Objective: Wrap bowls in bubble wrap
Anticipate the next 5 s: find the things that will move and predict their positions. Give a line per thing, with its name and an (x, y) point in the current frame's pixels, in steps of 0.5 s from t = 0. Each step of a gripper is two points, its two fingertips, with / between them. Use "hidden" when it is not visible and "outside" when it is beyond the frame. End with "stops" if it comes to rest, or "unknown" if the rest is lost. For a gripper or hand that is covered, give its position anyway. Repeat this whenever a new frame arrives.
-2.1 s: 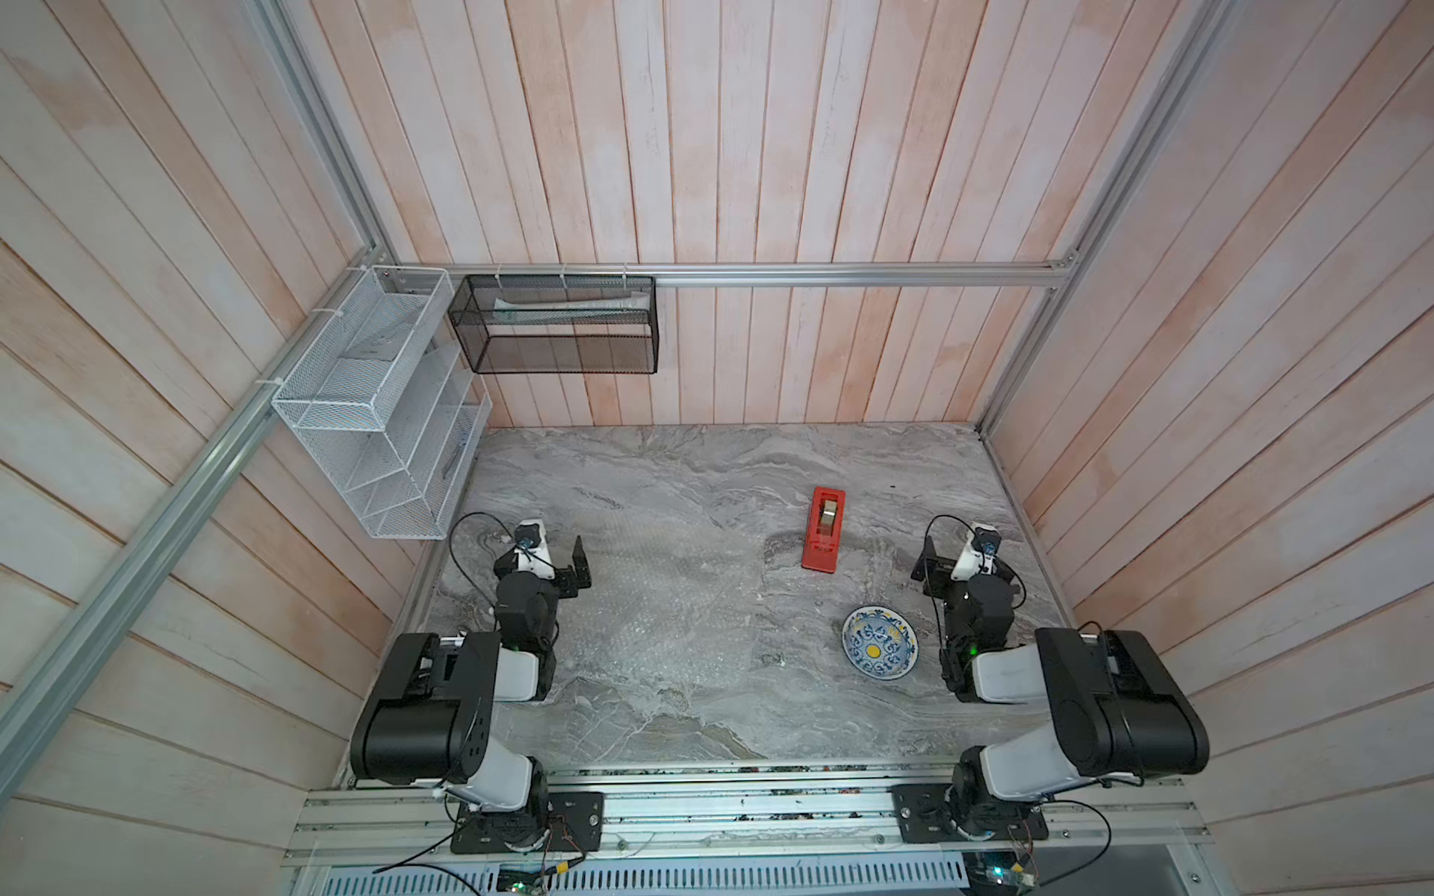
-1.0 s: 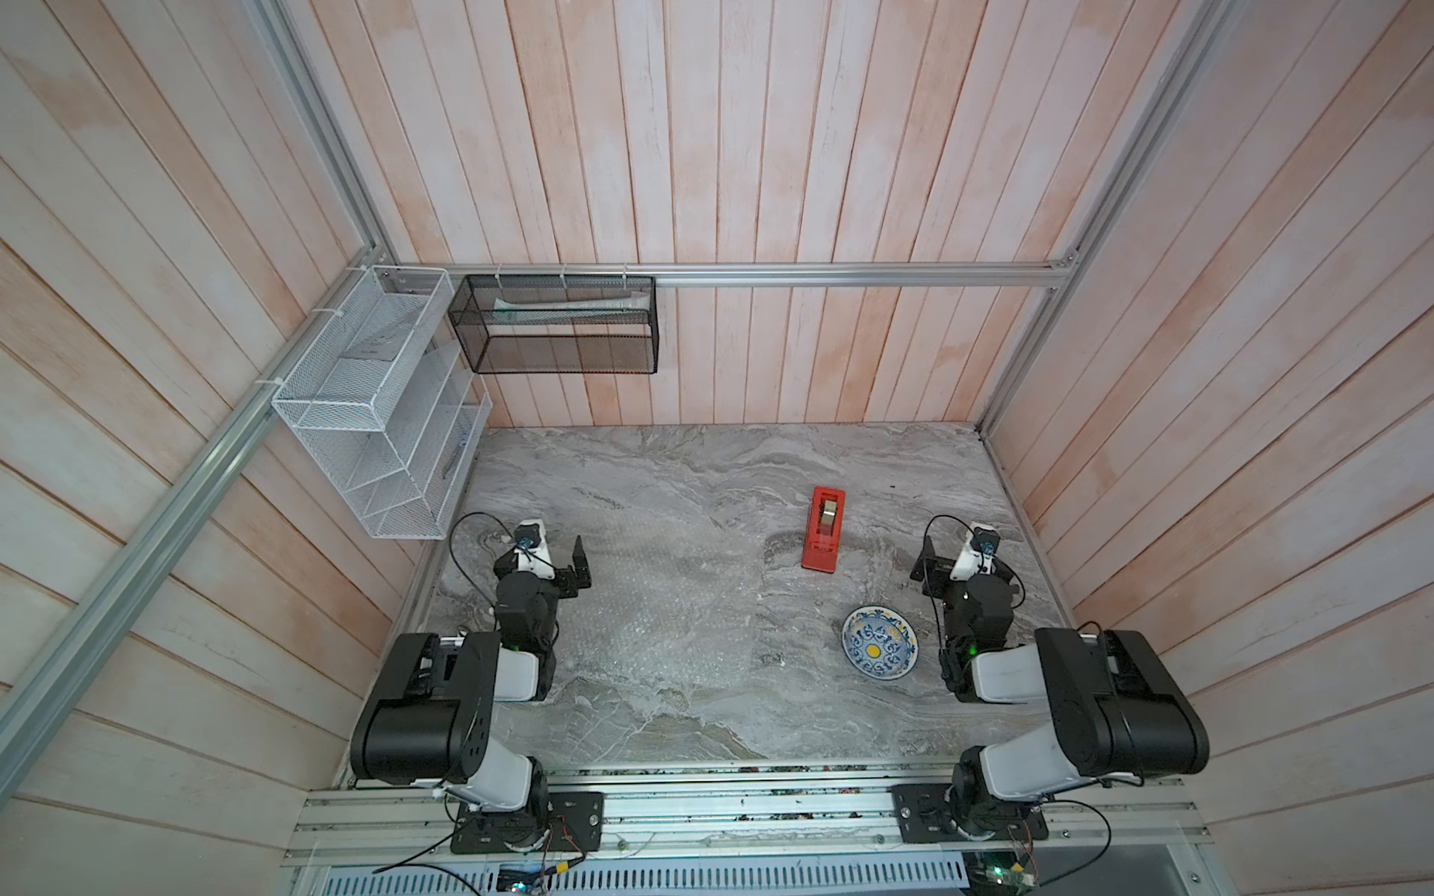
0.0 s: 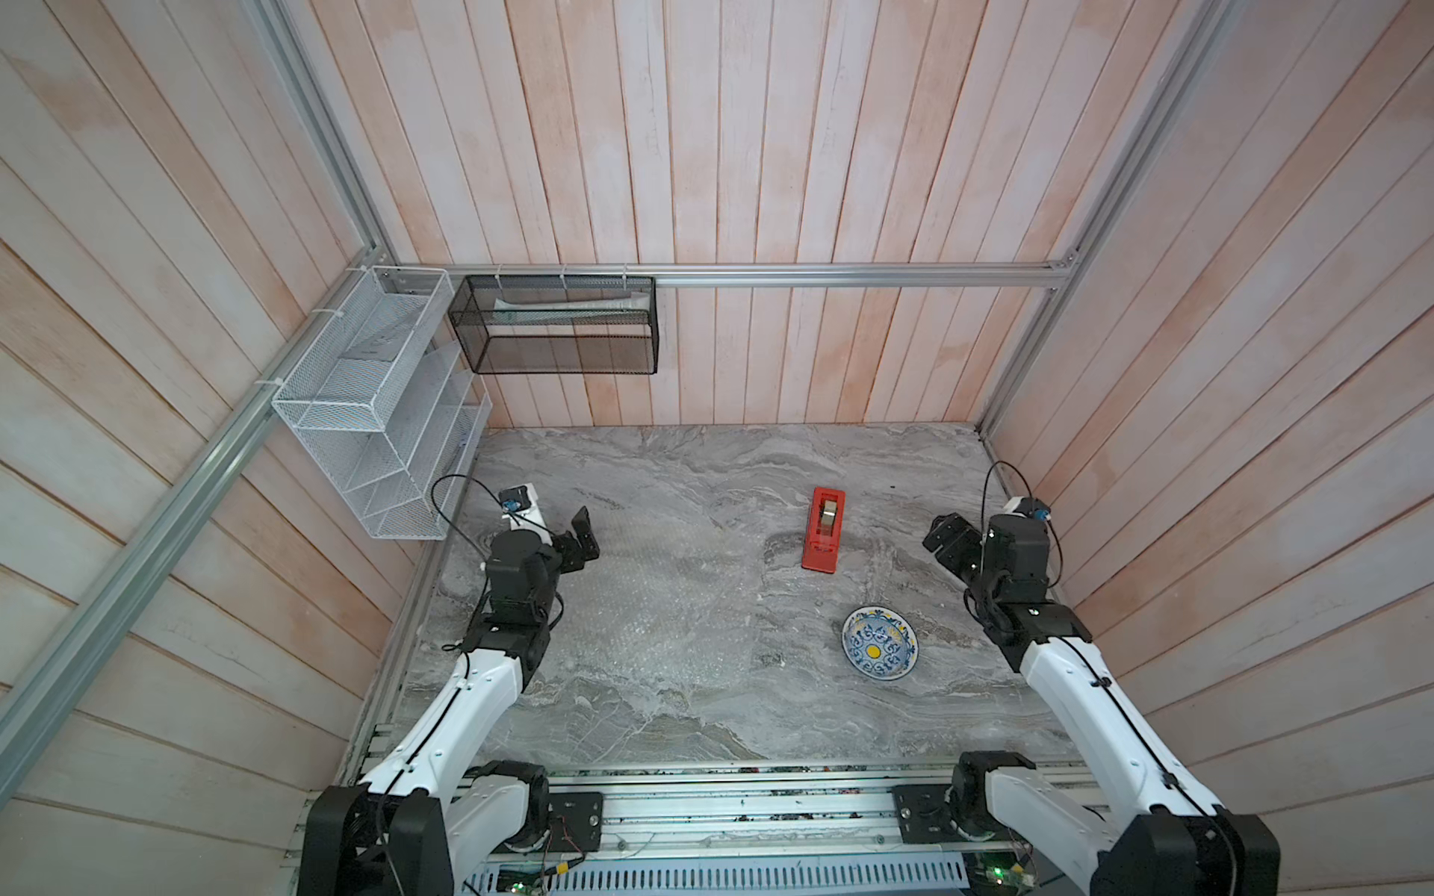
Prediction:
blue and yellow patterned bowl: (878, 643) (878, 643) (878, 643) (866, 632) (813, 602) (695, 566) (650, 574) stops
robot's left gripper: (529, 523)/(585, 511) (562, 560)/(611, 544) (581, 572)/(628, 556) (580, 580)/(627, 563) (578, 586)/(626, 569) (538, 590)/(584, 562) (533, 594)/(578, 564) (537, 598)/(581, 569) (547, 598)/(590, 569) (571, 600)/(615, 576) (561, 592)/(608, 568)
robot's right gripper: (940, 520)/(980, 553) (894, 621)/(923, 650) (883, 652)/(896, 665) (884, 648)/(888, 651) (837, 616)/(840, 618) (705, 560)/(708, 561) (668, 579)/(671, 579) (660, 581)/(668, 581) (669, 577)/(695, 578) (749, 658)/(779, 664) (715, 675)/(741, 684)

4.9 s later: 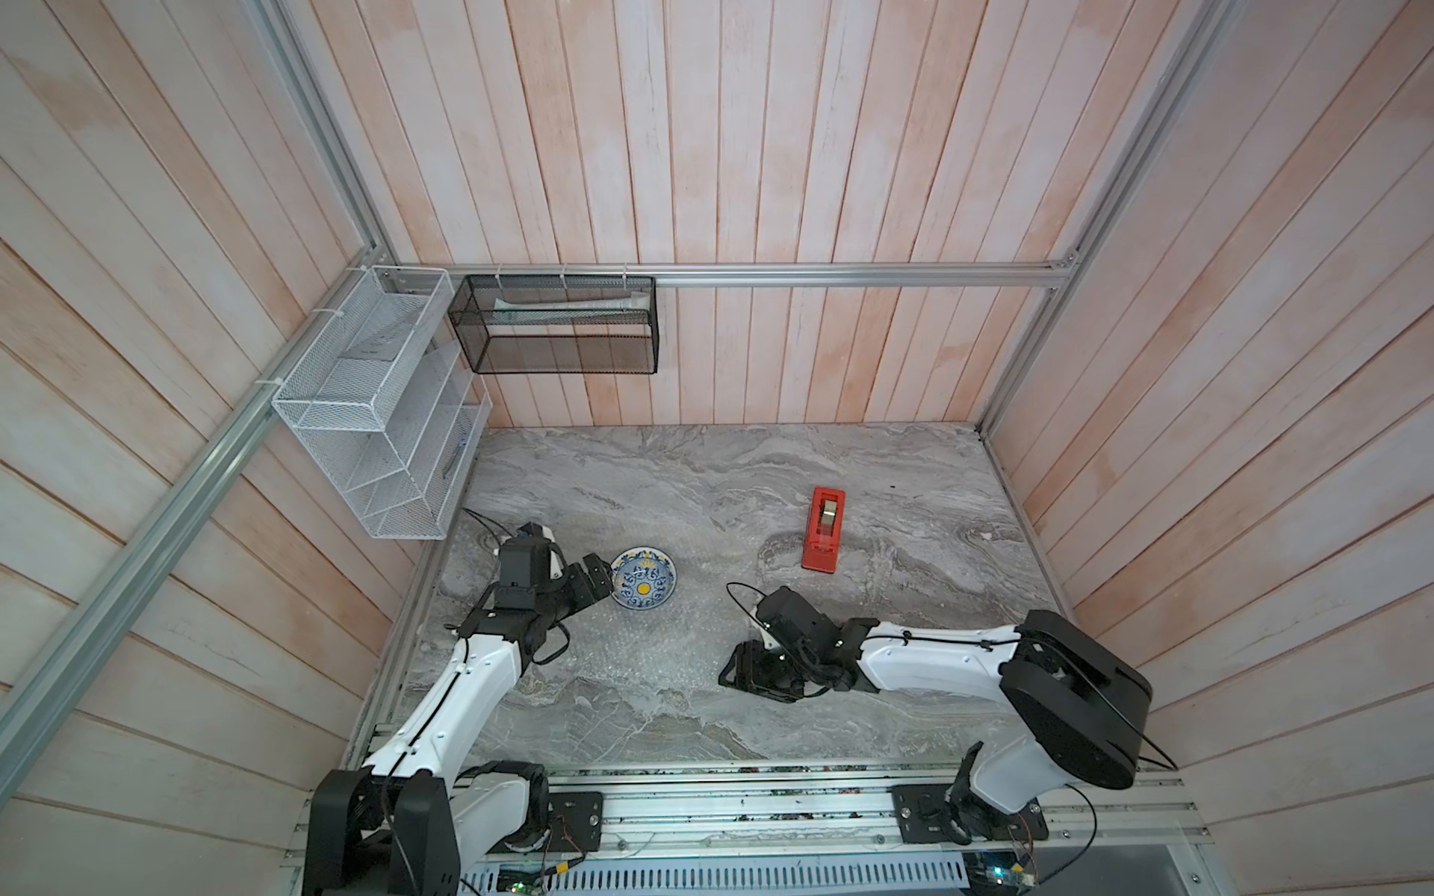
clear bubble wrap sheet: (645, 603) (636, 600) (629, 595) stops
robot's left gripper: (563, 593)/(609, 569) (558, 601)/(604, 576) (569, 603)/(611, 578) (581, 603)/(621, 579) (589, 603)/(628, 579) (597, 597)/(633, 577) (597, 591)/(632, 573) (598, 591)/(632, 573) (598, 591)/(631, 574) (566, 583)/(607, 557) (512, 609)/(551, 571)
robot's right gripper: (722, 679)/(750, 687) (710, 652)/(711, 652) (661, 570)/(661, 570) (642, 570)/(653, 571) (633, 571)/(651, 573) (632, 570)/(650, 573) (655, 556)/(673, 561) (668, 579)/(687, 583) (657, 586)/(671, 589) (658, 581)/(662, 581) (672, 581)/(675, 581)

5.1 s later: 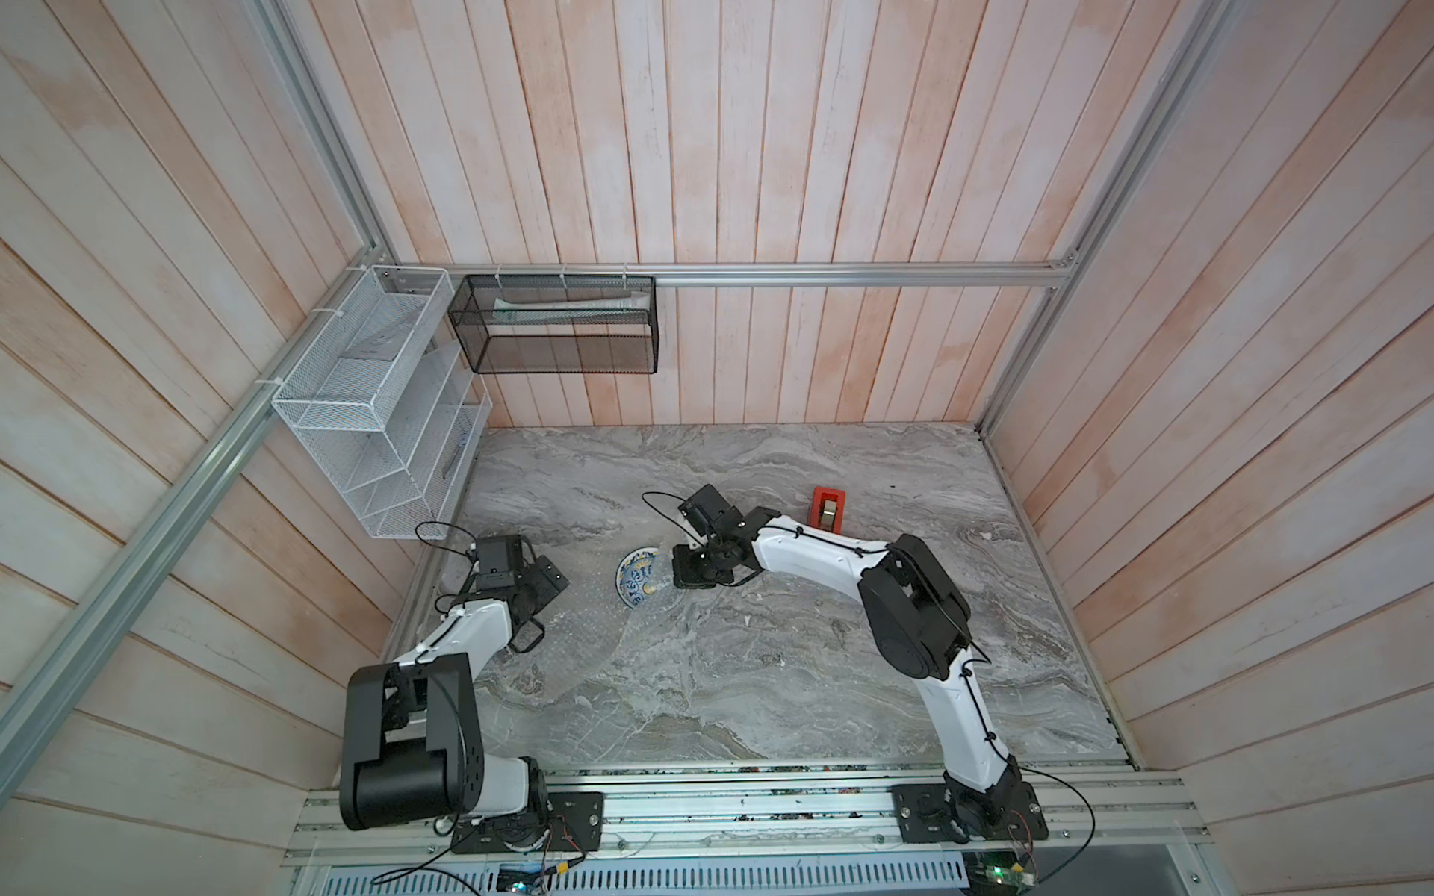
clear bubble wrap sheet: (625, 594) (632, 596) (632, 595) (632, 594) (638, 594) (647, 596) (650, 596) (652, 594) (651, 593) stops
robot's left gripper: (514, 613)/(553, 577) (525, 599)/(563, 568) (546, 577)/(570, 558) (571, 552)/(573, 551) (641, 568)/(641, 568) (661, 591)/(662, 591) (666, 592)/(667, 592) (672, 588)/(673, 588) (673, 584)/(675, 584) (651, 569)/(668, 563) (593, 588)/(622, 573)

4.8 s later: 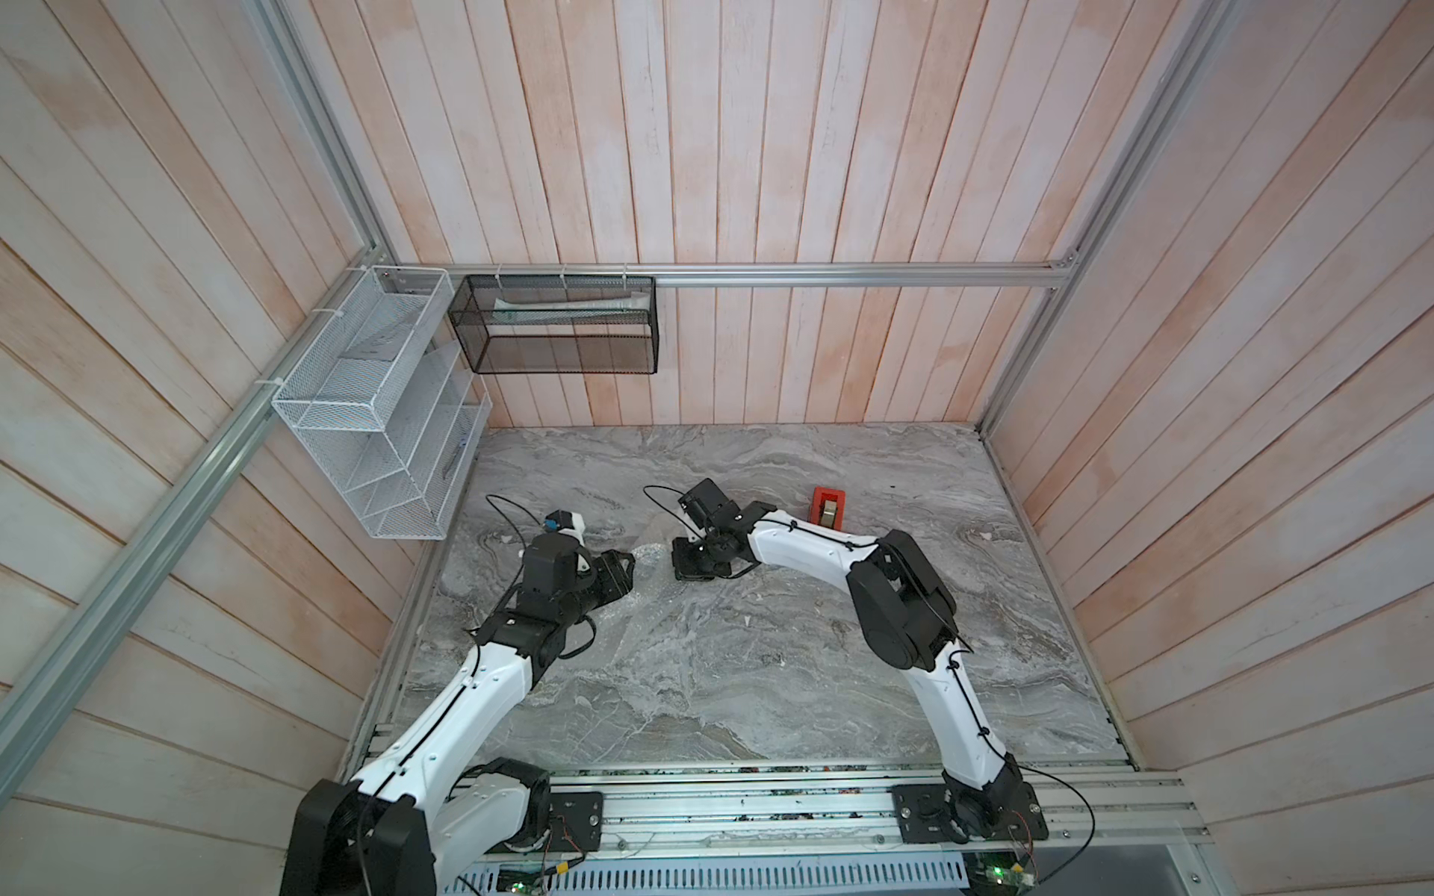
blue and yellow patterned bowl: (648, 571) (680, 554) (699, 544) (699, 549) (694, 550) (690, 550) stops
clear bubble wrap sheet: (648, 589) (671, 574) (686, 564) (688, 566) (690, 557) (690, 547) stops
robot's left gripper: (608, 570)/(633, 559) (595, 620)/(620, 603) (631, 654)/(662, 641) (626, 604)/(659, 594) (654, 575)/(660, 574) (687, 546)/(688, 546) (693, 540)/(694, 540) stops
robot's right gripper: (676, 574)/(679, 574) (712, 553)/(715, 553) (721, 549)/(724, 549) (722, 555)/(725, 556) (716, 559)/(719, 559) (707, 560)/(711, 561) (712, 549)/(715, 550) (709, 544)/(723, 550) (704, 537)/(723, 548) (700, 547)/(717, 556) (703, 550)/(707, 552)

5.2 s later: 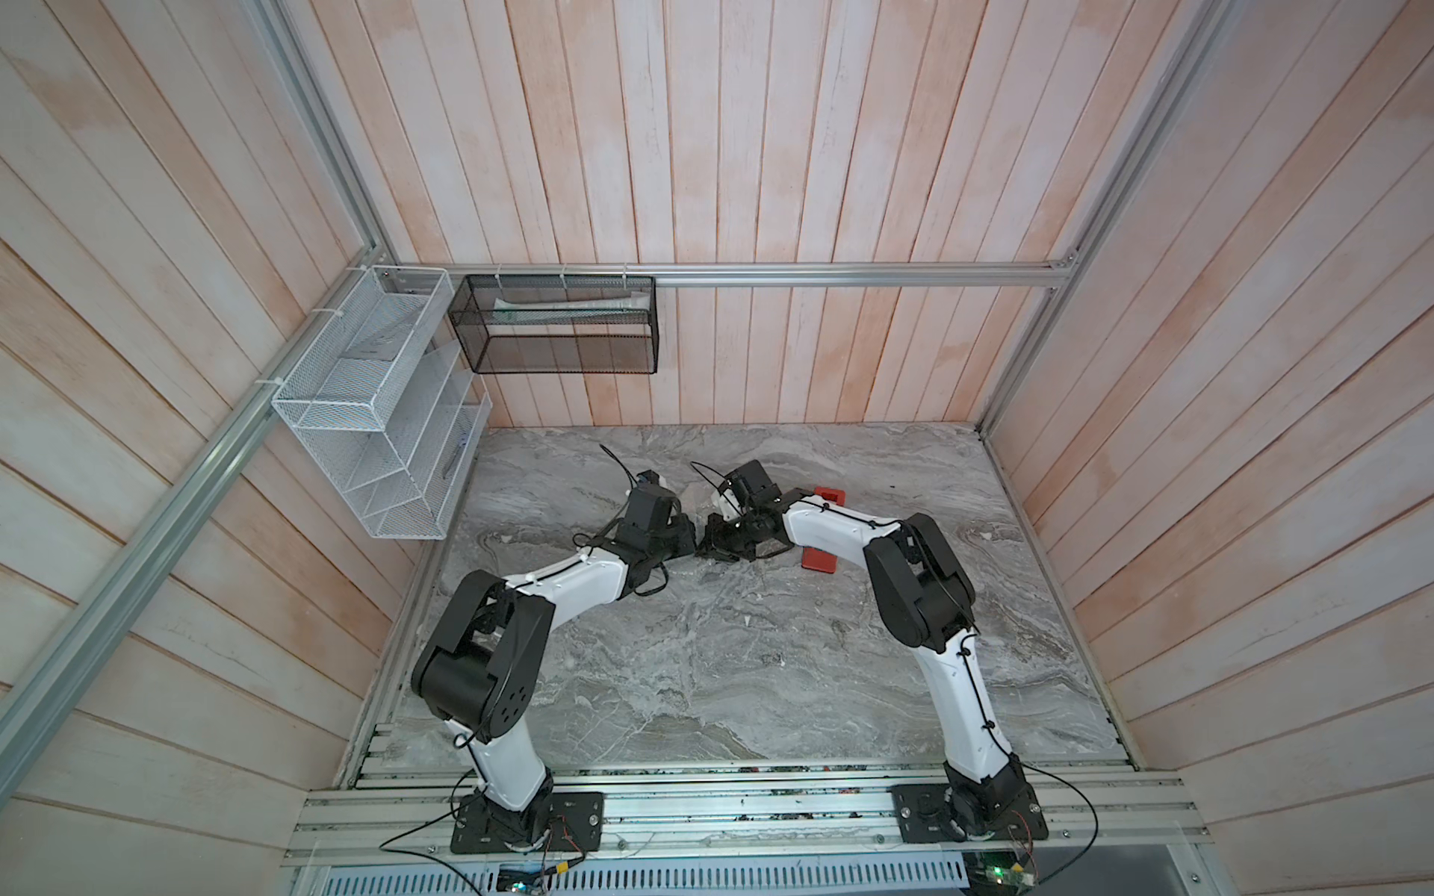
blue and yellow patterned bowl: (679, 544) (677, 543) (676, 542) (675, 542) (674, 542) (680, 539) (681, 541) (661, 568) stops
clear bubble wrap sheet: (686, 538) (684, 536) (683, 535) (682, 535) (681, 535) (687, 533) (692, 536) (679, 561) (678, 565) stops
robot's left gripper: (677, 532)/(693, 527) (636, 565)/(668, 554) (641, 575)/(677, 557) (648, 552)/(680, 532) (661, 557)/(685, 541) (668, 551)/(676, 545) (666, 554)/(674, 549) (650, 586)/(658, 581) stops
robot's right gripper: (696, 554)/(700, 555) (695, 555)/(699, 556) (692, 556)/(695, 557) (691, 557)/(694, 558) (690, 557)/(694, 558) (694, 552)/(701, 554) (721, 503)/(741, 514) (740, 519)/(761, 532) (729, 529)/(749, 542) (725, 530)/(731, 535) (698, 529)/(698, 529)

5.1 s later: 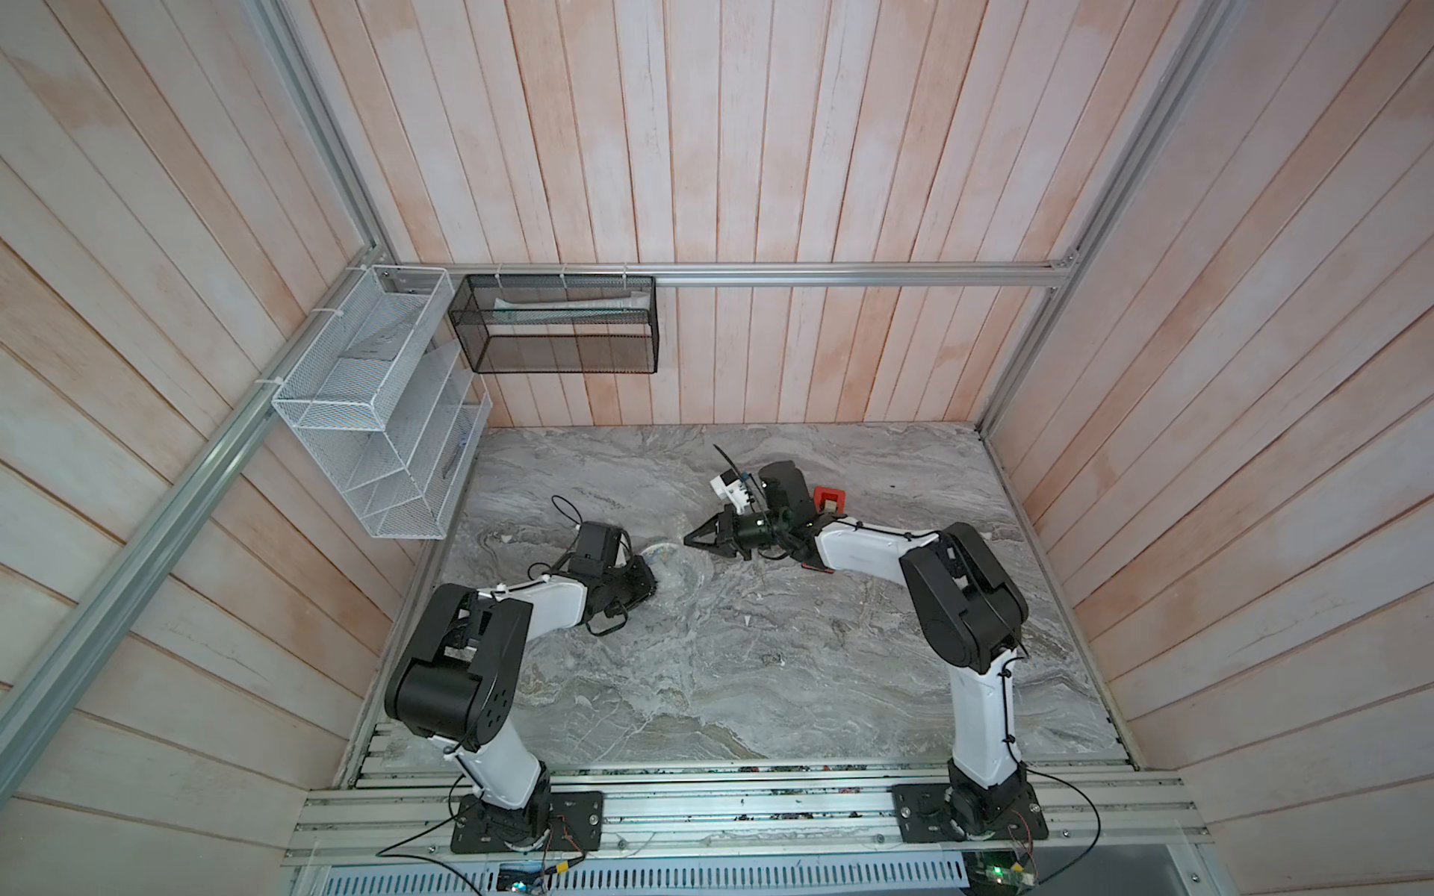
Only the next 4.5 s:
robot's left gripper: (651, 589)/(658, 585) (655, 588)/(663, 584) (648, 587)/(655, 581) (624, 580)/(638, 564) (613, 576)/(637, 549) (622, 579)/(648, 553) (631, 577)/(652, 556) (637, 575)/(646, 566) (637, 579)/(644, 573) (622, 577)/(628, 571)
robot's right gripper: (685, 542)/(685, 542) (670, 582)/(670, 582) (663, 581)/(664, 581) (658, 583)/(659, 583) (656, 583)/(657, 583) (656, 583)/(656, 583) (656, 583)/(656, 583) (657, 582)/(657, 582) (655, 576)/(664, 576) (658, 551)/(669, 551)

